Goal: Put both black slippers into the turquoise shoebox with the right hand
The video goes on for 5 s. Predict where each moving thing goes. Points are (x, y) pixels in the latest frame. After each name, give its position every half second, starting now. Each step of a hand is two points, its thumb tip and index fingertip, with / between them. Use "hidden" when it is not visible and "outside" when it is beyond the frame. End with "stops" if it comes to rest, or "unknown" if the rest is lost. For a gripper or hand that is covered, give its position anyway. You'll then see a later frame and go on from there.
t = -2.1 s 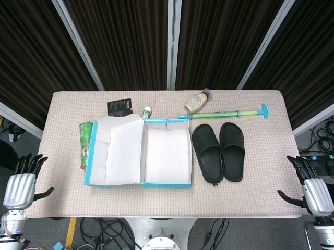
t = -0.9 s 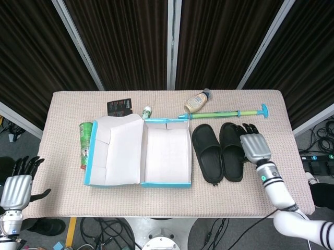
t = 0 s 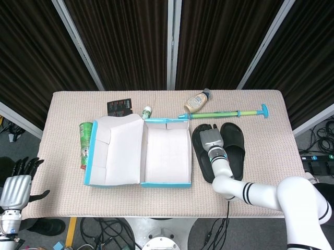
black slipper: (208, 153) (207, 153) (205, 154) (202, 151) (209, 146) (205, 143) (171, 146) (151, 143) (147, 144) (146, 147) (148, 148)
right robot hand: (201, 148)/(201, 128) (201, 147)/(198, 129) (199, 146)/(195, 128) (203, 143)/(198, 124) (214, 140)/(206, 118) (213, 140)/(202, 115) (179, 141)/(166, 117) (159, 137)/(148, 115) (155, 139)/(145, 117) (154, 141)/(144, 119) (155, 144)/(146, 122)

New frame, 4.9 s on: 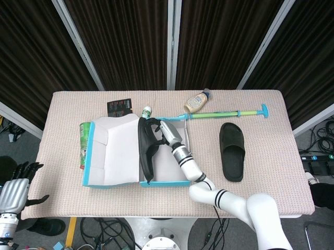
black slipper: (148, 148) (150, 149) (151, 150) (153, 151) (154, 151) stops
right robot hand: (155, 143)/(146, 121) (156, 146)/(146, 124) (158, 148)/(146, 121) (160, 149)/(148, 117) (160, 152)/(150, 118) (149, 164)/(141, 128) (150, 162)/(139, 129) (156, 158)/(147, 122) (199, 146)/(191, 113) (235, 145)/(232, 116) (231, 146)/(226, 123)

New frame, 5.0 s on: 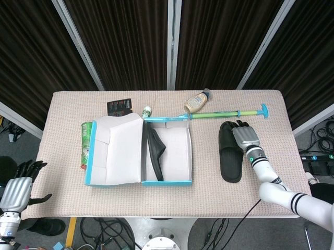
black slipper: (231, 152) (231, 152) (230, 152) (224, 153) (223, 146) (195, 145) (173, 142) (171, 144) (171, 147) stops
right robot hand: (231, 146)/(226, 123) (232, 147)/(228, 124) (229, 146)/(223, 124) (227, 145)/(220, 126) (227, 139)/(219, 118) (203, 139)/(191, 117) (181, 136)/(171, 115) (178, 139)/(168, 118) (177, 143)/(166, 121) (174, 148)/(166, 117) (173, 151)/(164, 123)

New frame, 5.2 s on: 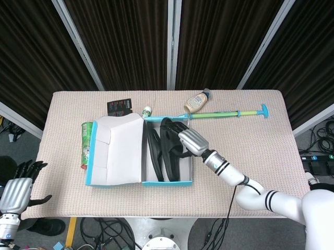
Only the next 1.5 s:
right robot hand: (173, 153)/(162, 127) (174, 158)/(163, 135) (174, 158)/(163, 137) (185, 152)/(175, 129)

